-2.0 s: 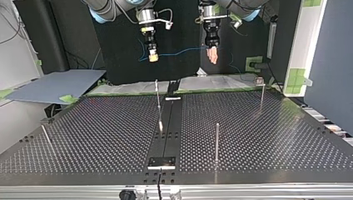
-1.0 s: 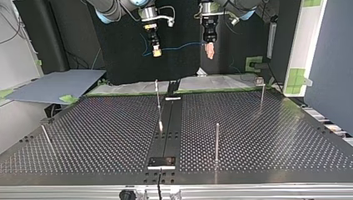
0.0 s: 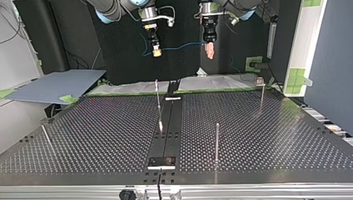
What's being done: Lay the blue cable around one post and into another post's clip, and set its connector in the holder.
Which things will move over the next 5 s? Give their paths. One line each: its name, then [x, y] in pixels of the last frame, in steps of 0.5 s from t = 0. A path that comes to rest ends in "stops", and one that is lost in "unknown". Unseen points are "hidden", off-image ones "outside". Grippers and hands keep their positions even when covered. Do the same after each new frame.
blue cable: [189, 44] [184, 45] [182, 46] [183, 59] [184, 75] [190, 91] [198, 105] [201, 117] [202, 129] [202, 137] [201, 137]
robot's left gripper: [209, 49] [200, 46] [199, 47] [202, 62] [212, 81] [238, 104] [249, 121] [256, 136] [252, 149] [255, 165] [254, 157]
robot's right gripper: [157, 52] [151, 56] [148, 56] [144, 69] [131, 82] [121, 93] [130, 102] [128, 110] [118, 121] [116, 134] [112, 149]

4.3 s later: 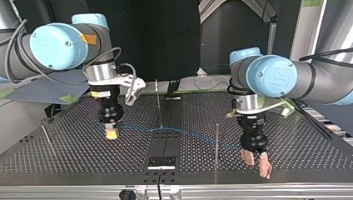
blue cable: [202, 136] [201, 137] [200, 138] [200, 138] [201, 136] [199, 139] [196, 137] [193, 132] [190, 124] [186, 117] [184, 108]
robot's left gripper: [255, 159] [255, 160] [245, 152] [237, 144] stops
robot's right gripper: [115, 129] [115, 143] [111, 155] [119, 148] [131, 137] [130, 123] [133, 106] [131, 89] [130, 69] [124, 53] [120, 36]

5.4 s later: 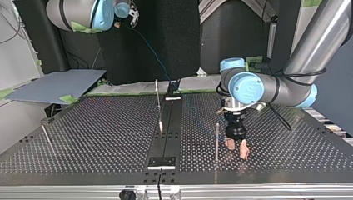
blue cable: [181, 99] [183, 103] [187, 105] [190, 106] stops
robot's left gripper: [236, 145] [236, 145] [238, 146] [238, 146] [238, 146] [237, 145] [235, 141] [232, 142] [229, 138] [222, 134] [223, 133]
robot's right gripper: [118, 23] [120, 29] [122, 49] [121, 62] [116, 63] [117, 67] stops

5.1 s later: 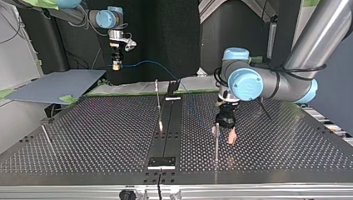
robot's left gripper: [223, 132] [226, 124] [242, 115] [260, 113] [258, 122] [257, 129] [255, 120] [252, 108] [250, 106] stops

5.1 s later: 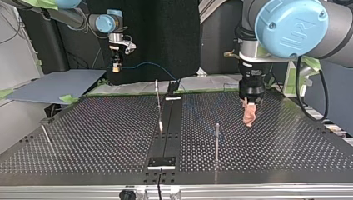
robot's left gripper: [249, 105] [249, 105] [249, 105] [248, 104] [245, 101] [218, 88] [200, 72] [180, 49] [184, 37] [191, 30] [187, 33]
robot's right gripper: [118, 69] [118, 69] [118, 69] [117, 69] [117, 69] [118, 69] [119, 68] [119, 68] [119, 68] [119, 71] [125, 69]

